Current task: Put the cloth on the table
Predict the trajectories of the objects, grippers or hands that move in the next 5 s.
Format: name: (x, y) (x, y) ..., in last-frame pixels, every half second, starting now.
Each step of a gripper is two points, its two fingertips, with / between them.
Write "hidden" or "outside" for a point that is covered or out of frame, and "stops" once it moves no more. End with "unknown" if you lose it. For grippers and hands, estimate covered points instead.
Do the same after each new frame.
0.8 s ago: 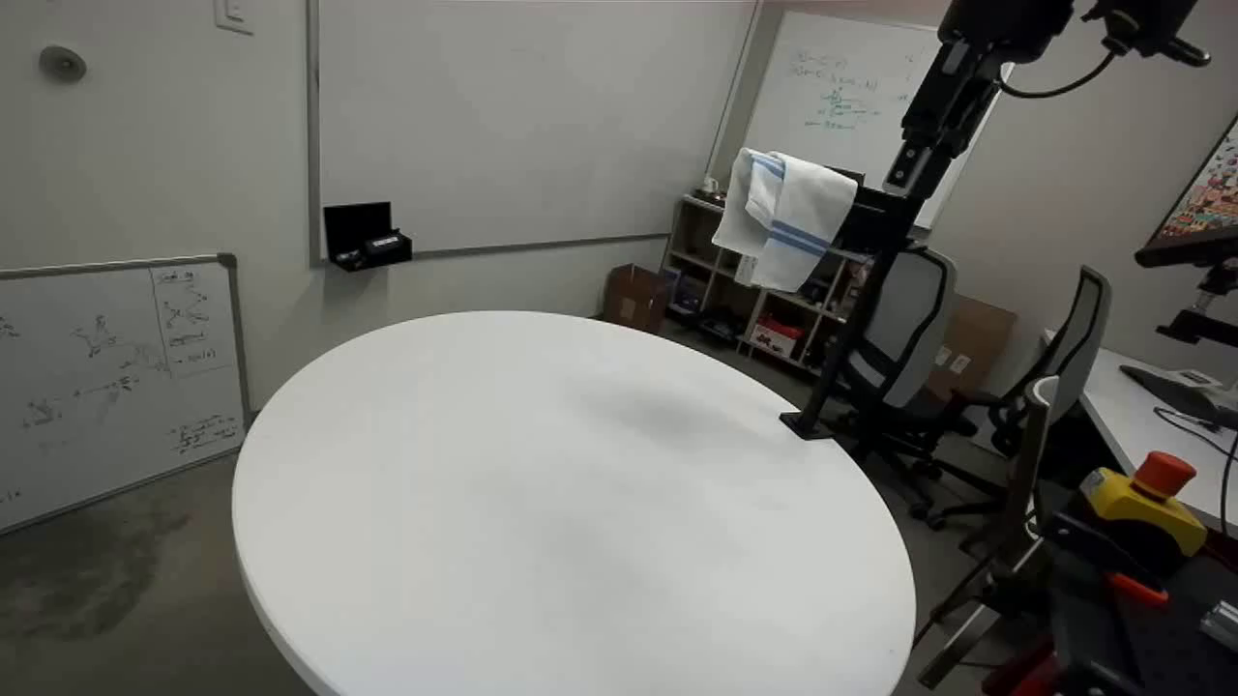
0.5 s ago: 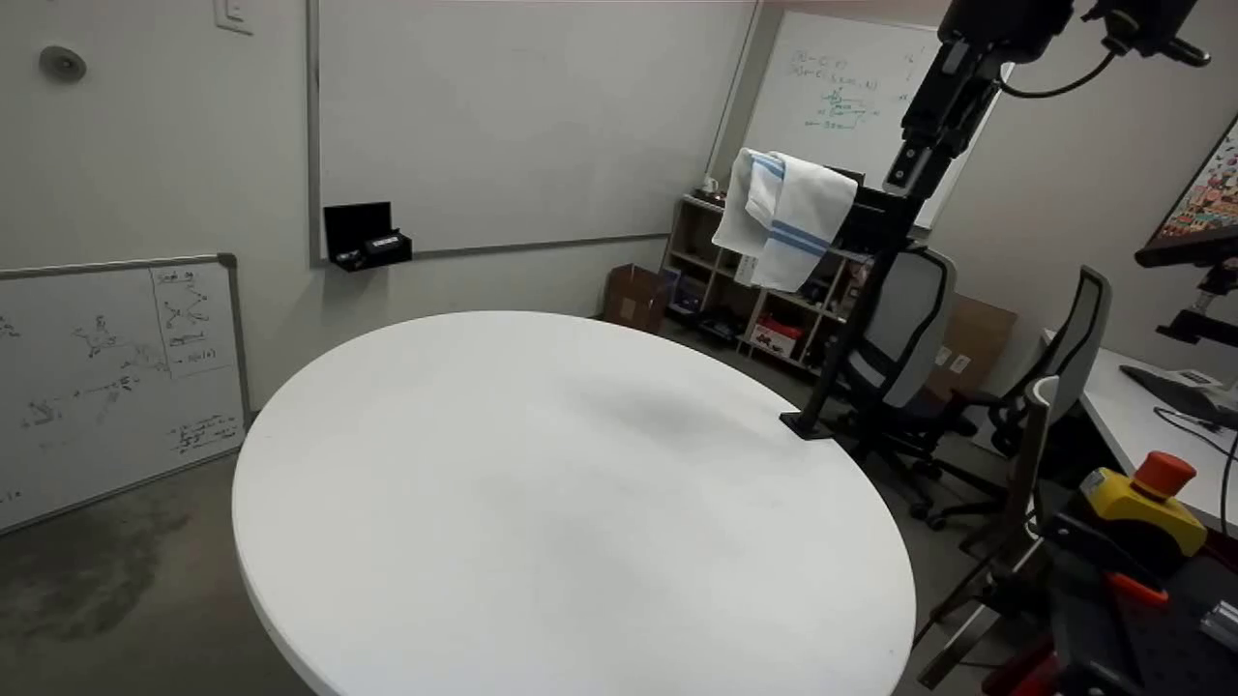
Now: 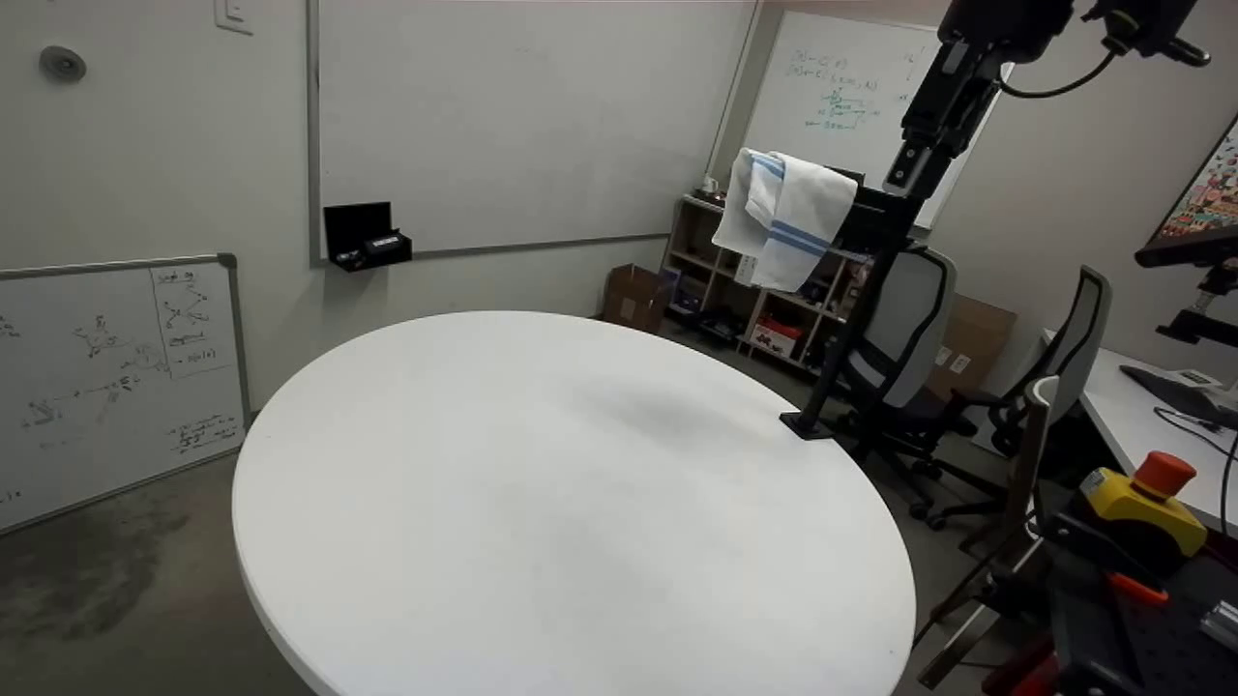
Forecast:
gripper: (916, 195)/(892, 194) (916, 195)/(892, 194) (916, 195)/(892, 194) (916, 195)/(892, 194) (916, 195)/(892, 194) (915, 193)/(891, 191) (906, 166)/(874, 157) (866, 123)/(821, 107) (855, 120)/(800, 106) (850, 133)/(793, 120) (831, 152)/(774, 141)

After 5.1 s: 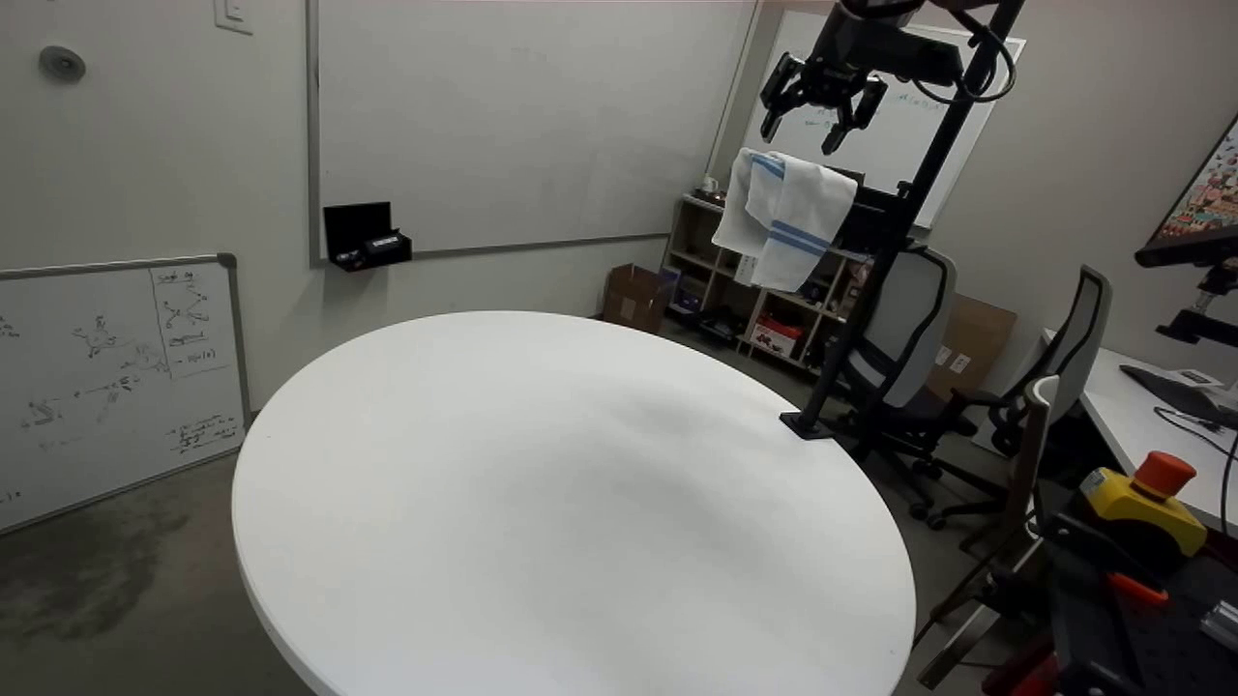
white cloth with blue stripes: (783, 217) (783, 216) (781, 215) (762, 178) (743, 142) (741, 158) (759, 240) (781, 337) (783, 403) (771, 430) (759, 460)
gripper: (823, 152)/(767, 141) (800, 161)/(762, 154) (778, 156)/(772, 154) (774, 144)/(772, 143) (769, 67)/(768, 65) (771, 59)/(769, 58) (792, 182)/(789, 181) (808, 282)/(806, 282) (796, 336)/(794, 337) (786, 361)/(784, 362) (792, 357)/(769, 365)

